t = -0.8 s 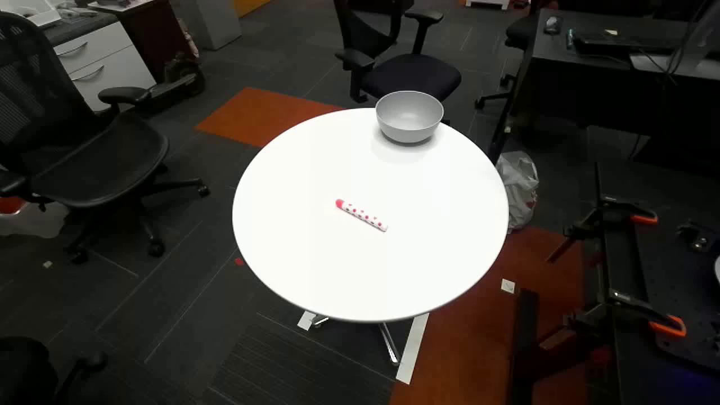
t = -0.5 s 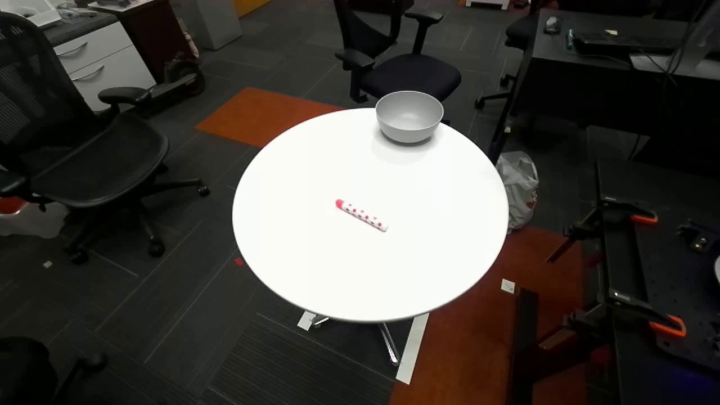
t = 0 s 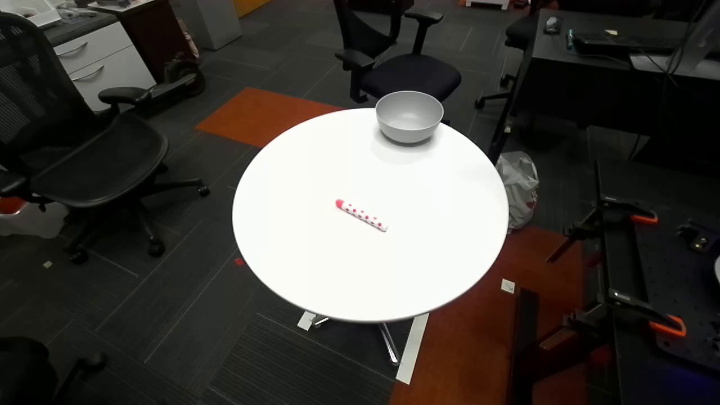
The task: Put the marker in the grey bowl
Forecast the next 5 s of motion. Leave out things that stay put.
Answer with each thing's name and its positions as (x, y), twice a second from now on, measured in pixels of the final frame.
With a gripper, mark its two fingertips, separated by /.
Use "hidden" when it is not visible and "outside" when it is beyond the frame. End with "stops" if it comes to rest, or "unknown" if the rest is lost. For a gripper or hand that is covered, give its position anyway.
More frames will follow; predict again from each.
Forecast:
white marker with red dots: (361, 215) (361, 215) (361, 215) (361, 215) (361, 215) (361, 215) (361, 215) (366, 212) (370, 206) (361, 165) (365, 105)
gripper: outside (508, 93)/(508, 123) (480, 152)/(477, 189) (438, 179)/(429, 216) (402, 195)/(386, 230) (375, 189)/(354, 222) (370, 178)/(348, 207) (374, 187)/(357, 211) (366, 197)/(361, 204) (355, 170)/(350, 176) (354, 84)/(349, 89)

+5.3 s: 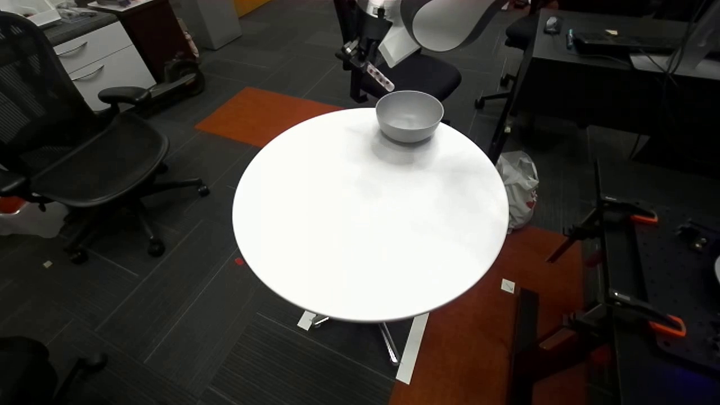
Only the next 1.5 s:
white marker with red dots: (372, 71) (393, 71) (405, 72) (408, 115)
gripper: (368, 63)/(361, 68) (392, 65)/(386, 69) (405, 67)/(399, 71) (407, 73)/(396, 80)

